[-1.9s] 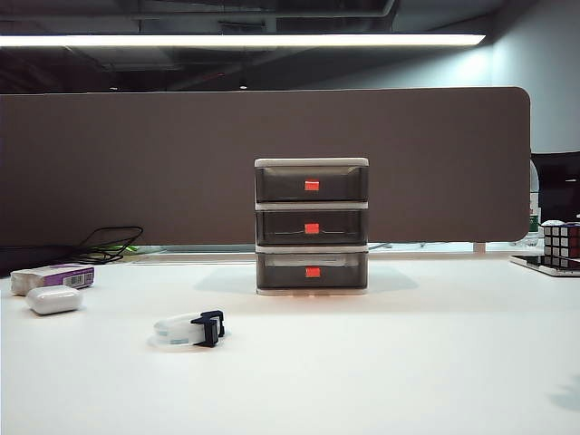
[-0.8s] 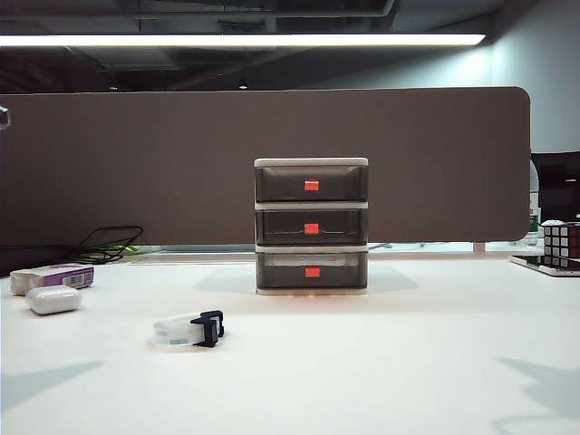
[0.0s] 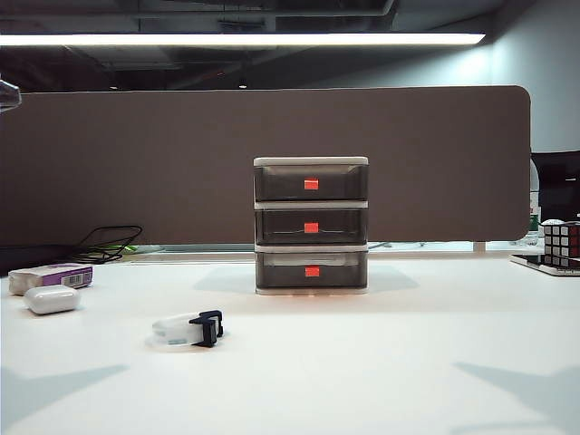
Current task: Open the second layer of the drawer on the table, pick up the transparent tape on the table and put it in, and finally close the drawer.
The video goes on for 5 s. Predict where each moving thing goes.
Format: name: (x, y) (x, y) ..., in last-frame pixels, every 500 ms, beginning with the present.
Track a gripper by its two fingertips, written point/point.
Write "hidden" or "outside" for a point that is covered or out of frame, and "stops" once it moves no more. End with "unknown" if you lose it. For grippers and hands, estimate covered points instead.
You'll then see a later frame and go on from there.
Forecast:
robot's left gripper: (14, 99)/(16, 93) (43, 117)/(46, 113) (81, 141)/(84, 137) (140, 160)/(151, 148) (167, 135)/(180, 124) (278, 197)/(298, 193) (307, 185)/(326, 180) (297, 231)/(317, 229) (299, 232)/(318, 230) (303, 228)/(323, 226) (295, 232)/(328, 229)
robot's right gripper: outside outside (534, 79)/(534, 79) (434, 113)/(434, 113) (390, 138)/(390, 138) (372, 149)/(372, 149) (368, 143)/(368, 143) (373, 162)/(373, 162) (359, 130)/(359, 130) (357, 122)/(357, 122) (357, 124)/(357, 124)

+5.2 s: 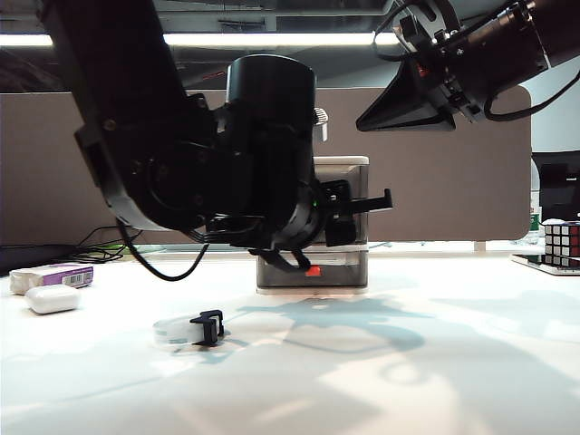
robot's left gripper: (298, 227)/(331, 223) (302, 226)/(326, 223) (311, 226)/(317, 225) (311, 227)/(316, 227) (311, 229)/(316, 228) (316, 235)/(322, 234) (301, 235)/(307, 234) (321, 241)/(328, 240) (319, 252)/(326, 250) (316, 272)/(336, 270) (274, 145)/(309, 141)
robot's right gripper: (357, 125)/(357, 125) (358, 126)/(358, 126) (356, 134)/(356, 134) (336, 162)/(336, 162) (332, 177)/(332, 177) (327, 174)/(327, 174) (327, 175)/(327, 175) stops

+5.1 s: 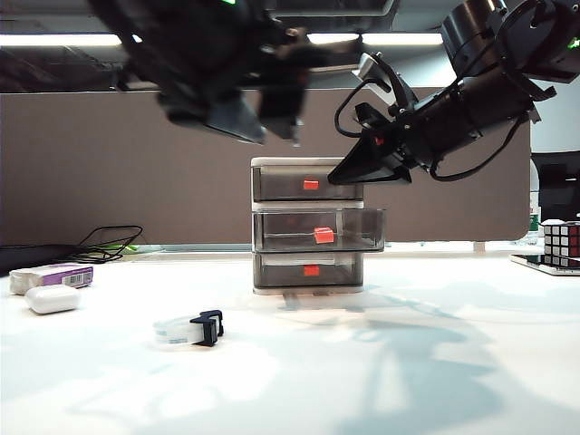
robot's left gripper: (261, 137)/(294, 137) (175, 247)/(200, 248) (175, 294)/(170, 324) (204, 295)/(206, 336) (181, 289)/(189, 328) (183, 309)/(202, 338) (190, 315)/(208, 335) (199, 310)/(210, 322) (196, 311)/(208, 323) (189, 312)/(201, 327) (187, 300)/(197, 313)
robot's right gripper: (329, 180)/(329, 180) (328, 185)/(328, 185) (326, 185)/(326, 185) (326, 192)/(326, 192) stops

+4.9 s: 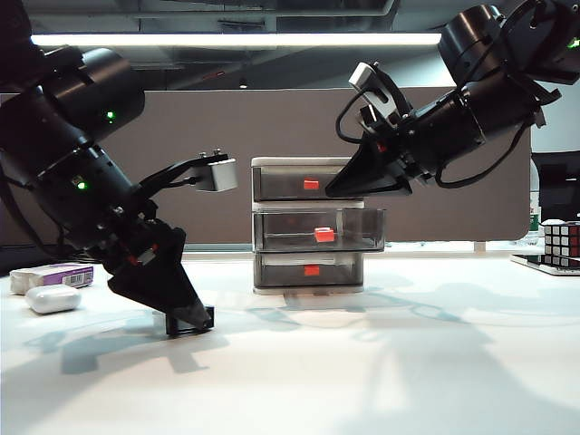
transparent tape with dark dispenser: (183, 320) (201, 313) (201, 313) (200, 312) (198, 311) (199, 309) (188, 295) (222, 173) (269, 155) (288, 182) (291, 213)
robot's left gripper: (190, 308)/(201, 321) (184, 257)/(193, 267) (194, 284)/(209, 311) (187, 284)/(201, 307) (201, 308)/(213, 329) (208, 310)/(217, 321) (195, 294)/(206, 303) (231, 162)/(245, 163) (281, 160)/(298, 161) (292, 189)/(310, 190) (291, 196)/(312, 198)
robot's right gripper: (327, 192)/(327, 192) (327, 192)/(327, 192) (327, 192)/(327, 192) (327, 194)/(327, 194) (328, 195)/(328, 195) (330, 199)/(330, 199) (331, 201)/(331, 201) (331, 201)/(331, 201) (331, 201)/(331, 201) (332, 173)/(332, 173) (333, 176)/(333, 176)

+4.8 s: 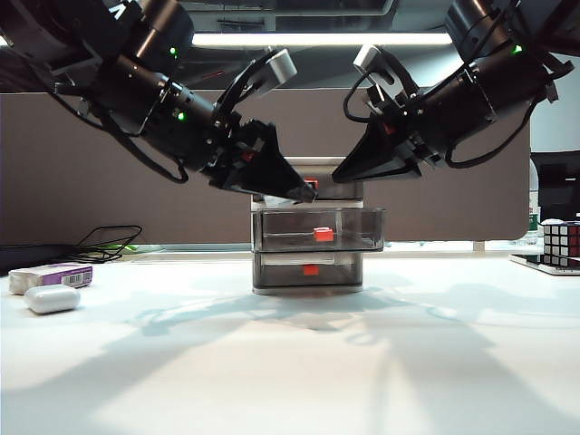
transparent tape with dark dispenser: (290, 194) (292, 237) (295, 238) (296, 238) (295, 237) (295, 233) (299, 231) stops
robot's left gripper: (293, 195)/(312, 196) (288, 194)/(319, 196) (294, 180)/(310, 176) (295, 192)/(297, 190) (298, 237)/(300, 237) (297, 234)/(300, 234) (292, 216)/(295, 217) (290, 205)/(293, 206) (172, 86)/(176, 86) outside outside
robot's right gripper: (333, 177)/(333, 177) (334, 172)/(334, 172) (335, 151)/(335, 151) (323, 86)/(323, 86) (291, 156)/(291, 156) (291, 160)/(291, 160) (292, 161)/(292, 161) (294, 163)/(294, 163) (320, 55)/(320, 55) (416, 96)/(416, 96) (510, 167)/(510, 167)

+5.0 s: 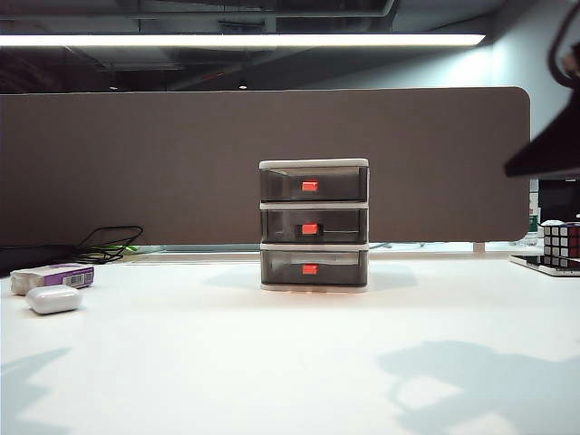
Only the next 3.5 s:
robot's right gripper: (509, 167)/(509, 167) (558, 185)/(558, 185) outside outside outside outside outside outside

